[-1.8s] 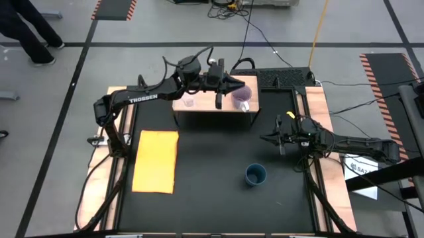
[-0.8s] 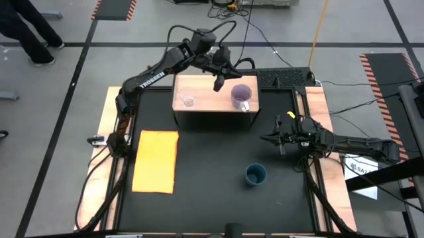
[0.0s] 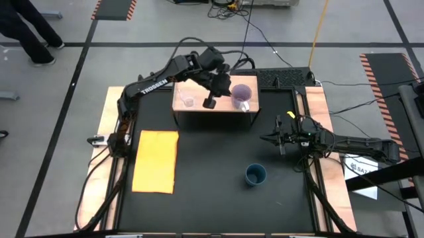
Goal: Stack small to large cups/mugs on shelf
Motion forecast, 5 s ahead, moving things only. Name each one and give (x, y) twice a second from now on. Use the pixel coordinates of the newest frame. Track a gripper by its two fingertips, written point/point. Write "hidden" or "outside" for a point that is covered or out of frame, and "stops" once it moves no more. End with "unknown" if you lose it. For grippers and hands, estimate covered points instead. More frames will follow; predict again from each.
left gripper: (232, 93)/(231, 95) (236, 93)/(234, 98) (238, 93)/(235, 101) (239, 95)/(235, 105) (241, 99)/(236, 107) (240, 97)/(235, 105) (240, 96)/(235, 104) stops

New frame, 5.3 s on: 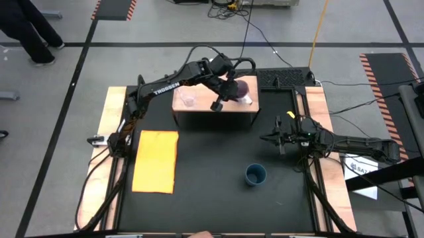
purple mug with white handle: (239, 93) (236, 89) (225, 85) (216, 85) (215, 88) (215, 90) (216, 91) (217, 91) stops
left gripper: (238, 99)/(237, 101) (235, 96)/(234, 99) (224, 92)/(223, 95) (216, 92)/(215, 95) (215, 95)/(213, 97) (215, 96)/(214, 99) (216, 97)/(215, 99) (217, 97)/(216, 100) stops

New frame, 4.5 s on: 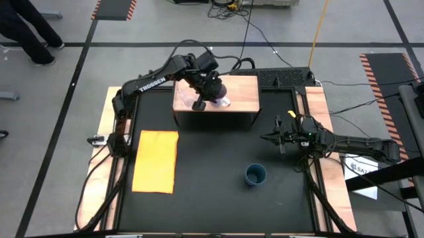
left gripper: (218, 100)/(217, 103) (218, 100)/(217, 103) (218, 100)/(217, 103) (218, 100)/(217, 103) (218, 100)/(217, 103) (218, 100)/(216, 103) (217, 100)/(216, 103) (217, 100)/(216, 103) (219, 97)/(217, 101) (221, 94)/(217, 102) (220, 90)/(215, 102)

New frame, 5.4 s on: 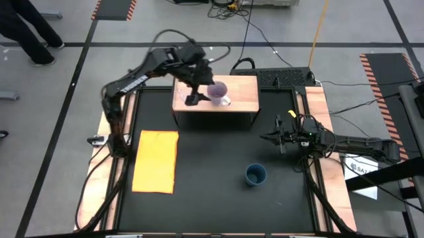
left gripper: (215, 84)/(211, 100) (196, 83)/(193, 98) (177, 88)/(175, 95) (159, 93)/(158, 96) (157, 103)/(156, 105) (161, 113)/(161, 115) (165, 119)/(164, 121) (167, 122)/(167, 124) (170, 127)/(170, 129) stops

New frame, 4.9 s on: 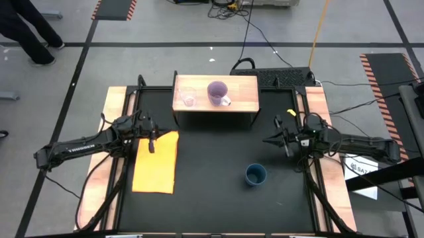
right gripper: (262, 139)/(262, 141) (263, 142)/(263, 144) (262, 149)/(263, 151) (259, 155)/(260, 157) (260, 159)/(261, 161) (258, 163)/(259, 164) (257, 163)/(259, 165) (259, 162)/(261, 167) (256, 162)/(260, 170) stops

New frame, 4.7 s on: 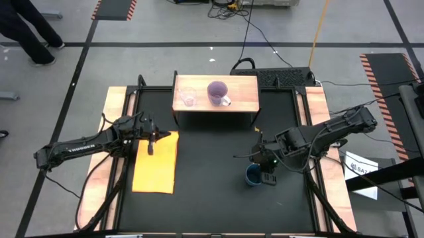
dark teal cup: (256, 175) (256, 175) (256, 175) (256, 175) (256, 175) (256, 175) (256, 176) (255, 174) (257, 168) (260, 162) (262, 154)
right gripper: (254, 162)/(259, 173) (255, 162)/(259, 173) (255, 163)/(259, 173) (253, 164)/(257, 173) (253, 165)/(257, 174) (253, 167)/(256, 173) (254, 169)/(256, 172) (254, 168)/(255, 170) (257, 161)/(258, 164) (260, 153)/(261, 156) (262, 145)/(263, 148)

